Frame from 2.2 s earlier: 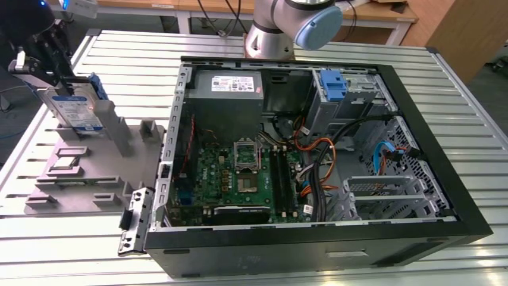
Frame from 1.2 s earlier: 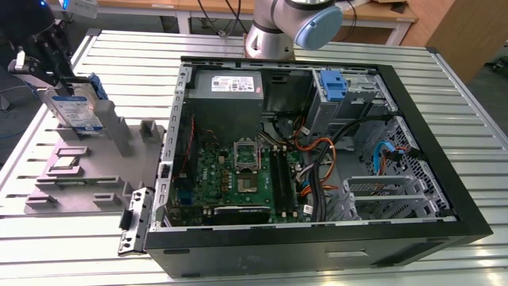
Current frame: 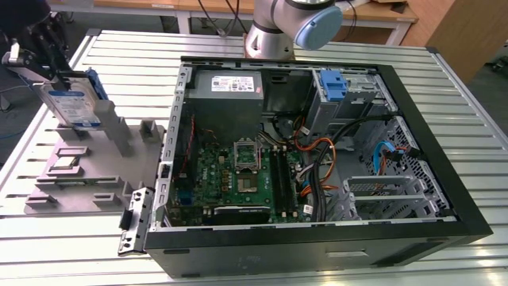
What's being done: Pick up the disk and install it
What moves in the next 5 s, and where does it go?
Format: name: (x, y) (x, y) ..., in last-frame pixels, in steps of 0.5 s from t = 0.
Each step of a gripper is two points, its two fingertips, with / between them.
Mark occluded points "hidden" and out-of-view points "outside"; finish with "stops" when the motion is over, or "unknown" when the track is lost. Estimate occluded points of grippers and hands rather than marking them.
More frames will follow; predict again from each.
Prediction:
hard disk in blue caddy: (75, 101) (71, 94) (67, 87) (63, 78) (61, 75) (61, 74) (59, 71) (56, 65) (54, 61) stops
gripper: (66, 82)/(61, 92) (61, 74)/(56, 84) (55, 63)/(49, 74) (49, 53)/(43, 63) (48, 51)/(42, 61) (48, 50)/(41, 61) (45, 45)/(38, 55) (40, 38)/(33, 48) (37, 33)/(30, 43) stops

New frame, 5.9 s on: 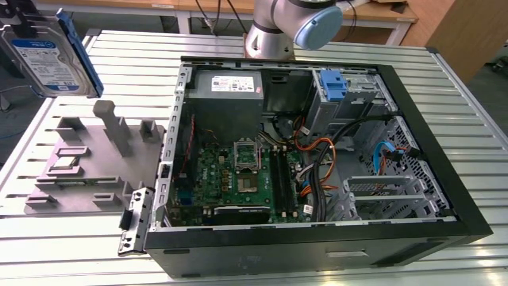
hard disk in blue caddy: (52, 57) (50, 53) (47, 49) (45, 45) (44, 42) (43, 41) (42, 39) (42, 38) (40, 35) (36, 27) (32, 19)
gripper: (36, 30)/(28, 40) (33, 26)/(26, 36) (30, 20)/(22, 30) (26, 14)/(18, 24) (26, 13)/(17, 23) (26, 13)/(17, 23) (26, 13)/(17, 23) (24, 11)/(16, 20) (20, 3)/(11, 13) outside/(4, 2) outside

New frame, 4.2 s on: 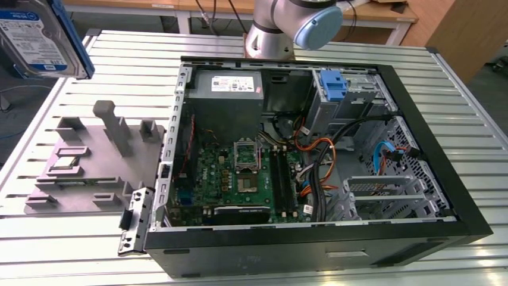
hard disk in blue caddy: (39, 32) (34, 23) (31, 17) (29, 12) (29, 12) (29, 11) (29, 11) (34, 12) (37, 12) (39, 12) (42, 12)
gripper: outside/(8, 9) outside outside outside outside outside outside outside outside stops

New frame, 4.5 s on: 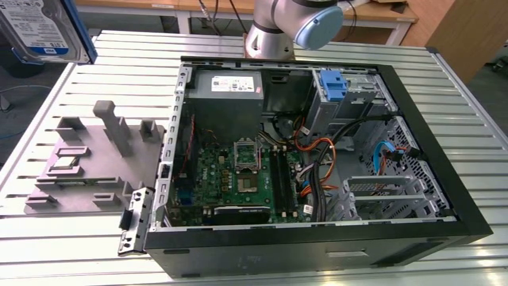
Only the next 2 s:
hard disk in blue caddy: (39, 12) (42, 12) (46, 12) (49, 13) (52, 13)

